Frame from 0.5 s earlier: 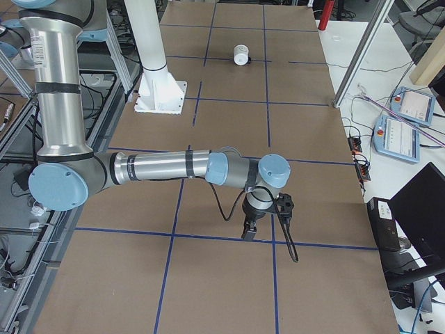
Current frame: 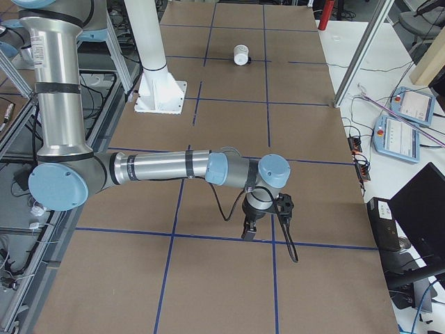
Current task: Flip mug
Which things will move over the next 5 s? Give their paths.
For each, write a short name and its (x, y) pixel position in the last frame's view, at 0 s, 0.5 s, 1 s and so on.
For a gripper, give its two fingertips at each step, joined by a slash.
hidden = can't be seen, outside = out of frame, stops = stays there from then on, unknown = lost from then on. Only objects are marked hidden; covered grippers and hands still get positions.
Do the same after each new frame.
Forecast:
white mug: (241, 55) (241, 55) (241, 55) (241, 55) (241, 55) (241, 55) (242, 56) (246, 57) (251, 62) (250, 69) (246, 76)
left gripper: outside outside (254, 22)/(254, 19) (250, 30)/(250, 30) (246, 40)/(245, 42) (242, 46)/(242, 49) (242, 48)/(241, 50) (247, 50)/(246, 51) (252, 55)/(250, 55) (252, 64)/(250, 63) (248, 75)/(247, 73)

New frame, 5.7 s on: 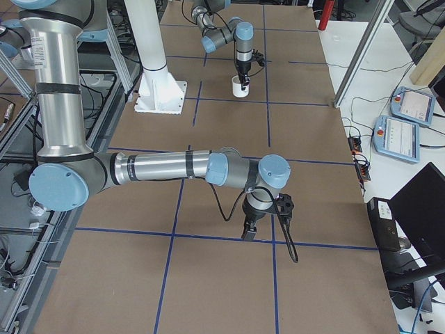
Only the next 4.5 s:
left gripper: (243, 90)/(243, 86) (240, 89)/(240, 86) (239, 86)/(239, 82) (249, 54)/(249, 50) (257, 29)/(257, 26) outside outside outside outside outside

